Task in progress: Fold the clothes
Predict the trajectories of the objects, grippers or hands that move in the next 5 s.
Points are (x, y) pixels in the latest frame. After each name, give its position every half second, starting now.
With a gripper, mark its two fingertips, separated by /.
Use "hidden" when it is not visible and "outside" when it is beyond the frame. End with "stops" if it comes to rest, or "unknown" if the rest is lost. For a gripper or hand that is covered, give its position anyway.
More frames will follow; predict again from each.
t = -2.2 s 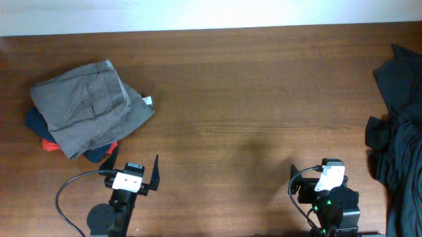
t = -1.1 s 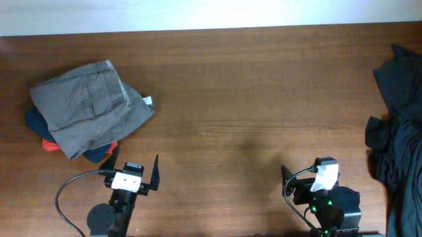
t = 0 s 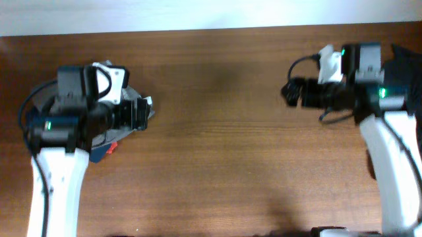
dark green t-shirt: (405, 135) (405, 135) (405, 135) (405, 135) (404, 133) (368, 107) (279, 123) (246, 130) stops
robot's left gripper: (110, 106)/(146, 108) (120, 105)/(154, 107) (123, 103)/(156, 104) (126, 100)/(159, 102) (131, 100)/(162, 102) (122, 95)/(155, 96) (86, 75)/(122, 72) (95, 83)/(129, 82) (165, 88)/(189, 97) (222, 97)/(240, 111) (213, 103)/(213, 103)
robot's right gripper: (283, 91)/(315, 94) (381, 64)/(404, 83) (372, 77)/(390, 91) (381, 91)/(395, 101) (389, 90)/(390, 90) (333, 35)/(333, 35) (202, 98)/(210, 93) (286, 92)/(306, 94) (303, 127)/(321, 135) (300, 127)/(318, 135) (300, 127)/(318, 135)

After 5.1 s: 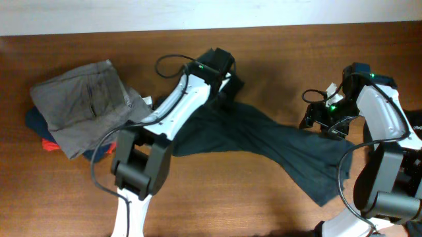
dark green t-shirt: (244, 127) (228, 123) (227, 122) (228, 121) (228, 121) (228, 121) (228, 121) (228, 121) (222, 117) (215, 111) (222, 113)
robot's left gripper: (204, 99)/(204, 99) (165, 84)/(165, 84) (155, 92)/(155, 92) (156, 85)/(156, 85) (158, 83)/(159, 83) (157, 83)/(160, 83) (157, 83)/(160, 83) (157, 83)/(161, 83) (157, 84)/(159, 84) (147, 83)/(172, 86) (150, 100)/(177, 102)
robot's right gripper: (300, 126)/(319, 135) (300, 134)/(316, 141) (304, 125)/(305, 125) (344, 80)/(349, 84) (298, 127)/(311, 136) (272, 168)/(288, 176) (262, 191)/(279, 201) (266, 189)/(277, 195) (276, 192)/(276, 192) (317, 139)/(317, 139) (359, 139)/(359, 139)

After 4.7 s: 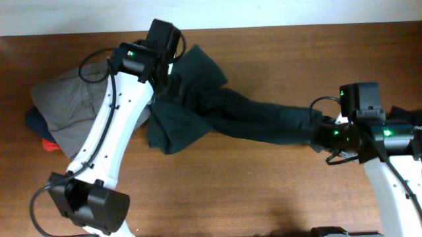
dark green t-shirt: (214, 109) (228, 115) (231, 117) (231, 117) (231, 117) (231, 117) (231, 117) (231, 114) (232, 100) (236, 94) (233, 116)
robot's left gripper: (147, 89)/(173, 93) (161, 97)/(186, 100) (188, 82)/(206, 91) (203, 87)/(213, 93) (203, 98)/(203, 98) (176, 115)/(176, 115) (163, 104)/(179, 108) (188, 98)/(203, 105) (189, 97)/(189, 97) (135, 43)/(135, 43) (62, 72)/(62, 72)
robot's right gripper: (324, 138)/(325, 139) (362, 135)/(362, 135) (358, 132)/(359, 132) (358, 132)/(358, 132) (358, 132)/(358, 132) (358, 132)/(358, 132) (358, 132)/(358, 132) (358, 132)/(358, 132) (361, 130)/(361, 130) (403, 104)/(403, 104) outside

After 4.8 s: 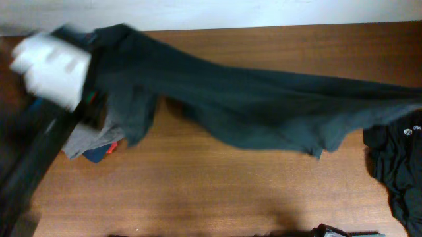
dark green t-shirt: (243, 96) (218, 145) (224, 137) (231, 129) (236, 122) (236, 122) (235, 122) (235, 122) (235, 122) (242, 122) (248, 122)
folded grey trousers: (89, 108) hidden hidden hidden (89, 108) (87, 109) (81, 110) (77, 111) stops
folded navy garment: (73, 127) hidden hidden hidden (73, 127) (70, 127) (63, 128) (59, 128) stops
folded red garment: (79, 138) hidden hidden hidden (79, 138) (76, 139) (69, 140) (65, 140) stops
robot's left gripper: (96, 47)/(96, 47) (77, 51)/(77, 51) (168, 7)/(173, 9) (138, 31)/(167, 37) (125, 71)/(129, 72) (114, 114)/(114, 114) (97, 125)/(97, 125) (78, 102)/(85, 99) (84, 77)/(95, 74) (90, 79)/(101, 76) (117, 71)/(117, 70)
robot's right gripper: outside outside (390, 39)/(393, 41) (369, 59)/(387, 71) (361, 76)/(381, 89) (343, 73)/(363, 84) (344, 73)/(366, 85) (347, 82)/(370, 93) (332, 111)/(333, 112) (336, 111)/(336, 112) (342, 104)/(351, 110)

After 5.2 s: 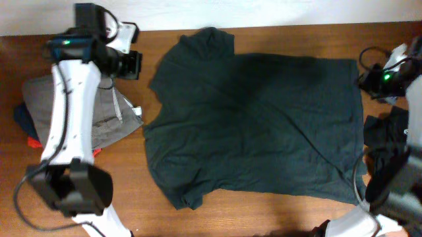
dark green t-shirt: (249, 122) (249, 121) (246, 118) (244, 117) (244, 117) (252, 113) stops
robot's left gripper: (139, 69)/(139, 69) (175, 92)/(175, 92) (165, 71)/(165, 71) (143, 54)/(152, 54) (146, 53)/(146, 53) (140, 45)/(146, 46) (96, 37)/(128, 40) (137, 132)/(153, 132) (177, 193)/(191, 191) (175, 200)/(190, 198) (182, 202)/(182, 202)
robot's right gripper: (355, 80)/(366, 87) (363, 78)/(375, 85) (342, 83)/(355, 90) (328, 120)/(329, 121) (332, 128)/(333, 128) (339, 103)/(345, 109) (360, 71)/(371, 82) (368, 93)/(387, 108) (366, 96)/(384, 111) (364, 100)/(382, 116) (363, 101)/(381, 117)

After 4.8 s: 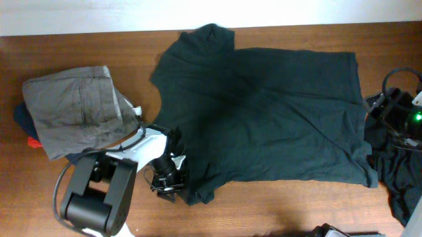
dark green t-shirt: (253, 113) (253, 113) (253, 113) (253, 114) (253, 117) stops
robot's left gripper: (175, 202)/(189, 200) (169, 206)/(169, 206) (172, 197)/(190, 194) (187, 202)/(187, 202) (164, 203)/(164, 203) (141, 192)/(150, 189) (136, 188)/(153, 184) (141, 171)/(158, 168) (144, 170)/(160, 168) (146, 169)/(162, 168) (169, 170)/(182, 172)
robot's right gripper: (364, 100)/(382, 116) (362, 104)/(381, 119) (364, 105)/(383, 121) (362, 108)/(382, 123) (364, 109)/(384, 125) (356, 122)/(376, 139) (363, 168)/(378, 190) (355, 187)/(361, 199) (354, 196)/(361, 210) (366, 197)/(366, 198) (366, 169)/(366, 170)

